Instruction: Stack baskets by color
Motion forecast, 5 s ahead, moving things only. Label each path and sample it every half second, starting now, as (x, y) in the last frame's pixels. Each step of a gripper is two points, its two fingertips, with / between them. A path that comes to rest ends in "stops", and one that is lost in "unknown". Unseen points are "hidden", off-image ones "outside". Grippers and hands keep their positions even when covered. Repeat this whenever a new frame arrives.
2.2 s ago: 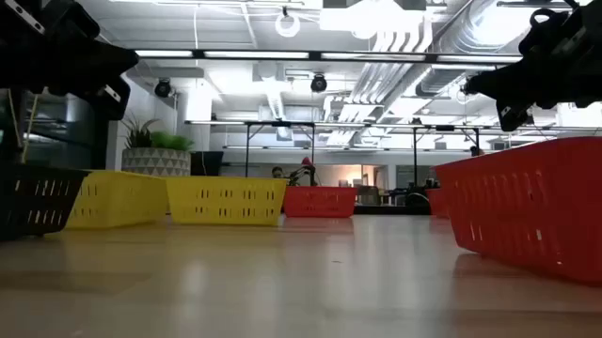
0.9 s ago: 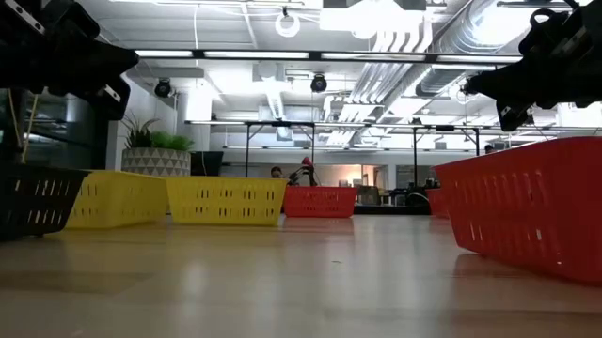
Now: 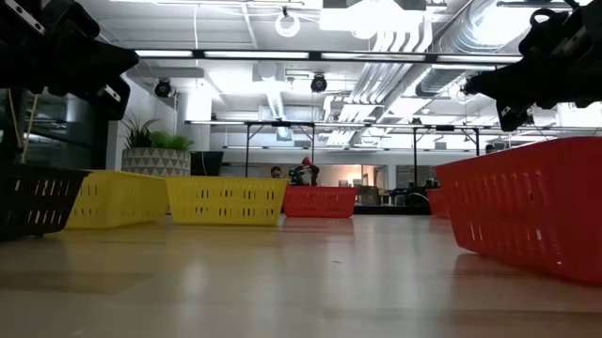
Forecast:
red plastic basket: (320, 201) (320, 201) (320, 201) (320, 201) (320, 201) (320, 201) (320, 201) (320, 201) (321, 201) (363, 168) (424, 125)
robot's left gripper: (136, 58)/(136, 58) (136, 58)/(136, 58) (136, 58)/(136, 58) (136, 58)/(136, 58) outside outside outside outside stops
robot's right gripper: (469, 85)/(469, 85) (469, 85)/(469, 85) (469, 77)/(469, 77) (468, 8)/(468, 8) (397, 18)/(397, 18) (364, 28)/(364, 28) (348, 129)/(365, 137) (352, 195)/(374, 197) (354, 195)/(360, 196) (374, 148)/(374, 148) (436, 98)/(436, 98)

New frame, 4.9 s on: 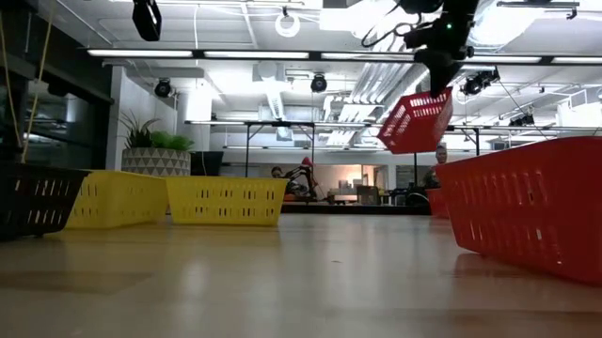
red plastic basket: (417, 123) (454, 131) (463, 151) (457, 161) (457, 166) (460, 178) (461, 180) (461, 180) (462, 188) (463, 198) (463, 198)
robot's right gripper: (434, 98)/(434, 98) (450, 104)/(450, 104) (462, 136)/(462, 136) (447, 142)/(447, 142) (451, 144)/(451, 144) (451, 152)/(450, 153) (441, 133)/(444, 137) (435, 146)/(435, 146) (436, 175)/(436, 175) (398, 45)/(398, 45) (401, 7)/(401, 7)

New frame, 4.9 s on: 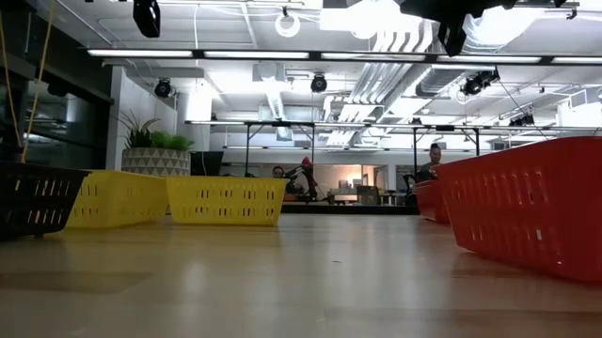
red plastic basket: (540, 208) (540, 208) (540, 208) (540, 208) (536, 205) (501, 169) (426, 89) (460, 126) (459, 157) (460, 165) (462, 167)
robot's right gripper: (400, 9)/(400, 9) outside (497, 13)/(476, 42) (583, 155)/(527, 171) (598, 214)/(557, 216) (498, 130)/(498, 131) (475, 96)/(475, 96) (491, 129)/(491, 129) (490, 156)/(490, 156) (495, 162)/(495, 162) (495, 162)/(495, 162)

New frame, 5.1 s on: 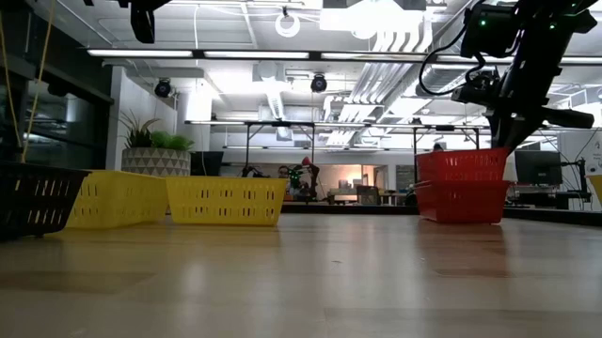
red plastic basket: (462, 167) (466, 185) (468, 193) stops
robot's left gripper: outside outside outside outside outside (197, 22)/(195, 11) (95, 95)/(46, 71) (76, 169)/(25, 166) (80, 186)/(36, 188) (67, 194)/(54, 195) (76, 186)/(76, 186)
robot's right gripper: (494, 162)/(495, 162) (486, 160)/(505, 164) (459, 116)/(474, 126) outside/(418, 9) outside/(419, 2) outside/(419, 2) outside/(420, 5) outside/(420, 11) outside/(421, 18) stops

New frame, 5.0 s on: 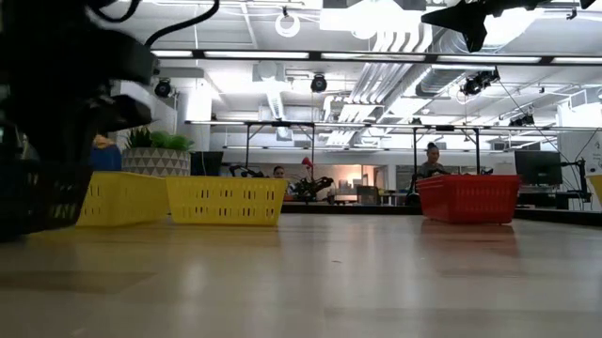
black plastic basket: (30, 198) (135, 160) (240, 122) (265, 144) (262, 146) (241, 149) (247, 147) (251, 162) (245, 164) stops
robot's left gripper: (76, 186)/(76, 186) (263, 25)/(263, 25) (257, 85)/(257, 85) (249, 132)/(249, 132) (250, 131)/(250, 131) (235, 129)/(235, 129) (228, 127)/(228, 127) (233, 154)/(233, 154) (230, 152)/(230, 152) (224, 155)/(225, 155) (227, 156)/(227, 156)
robot's right gripper: outside/(421, 18) outside/(421, 18) (421, 2)/(421, 23) (421, 2)/(421, 23) (421, 5)/(421, 27) (422, 10)/(422, 31) (423, 14)/(424, 35) (423, 14)/(424, 35) (419, 21)/(420, 41) (415, 26)/(417, 47) (415, 26)/(417, 47)

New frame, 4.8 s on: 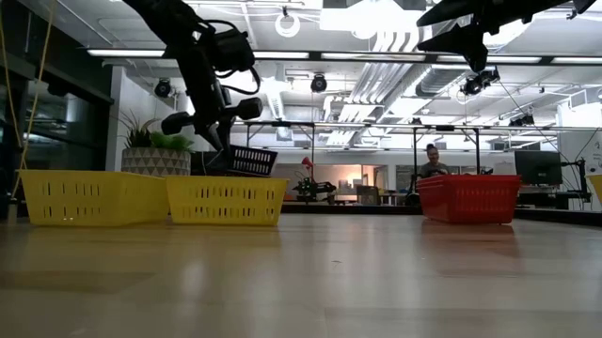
robot's left gripper: (226, 155)/(226, 155) (227, 154)/(235, 152) (258, 118)/(271, 111) outside outside outside stops
robot's right gripper: (415, 26)/(417, 47) (415, 26)/(417, 47) (413, 20)/(415, 41) (410, 0)/(411, 23) outside/(410, 19) outside/(411, 17) outside outside outside outside outside

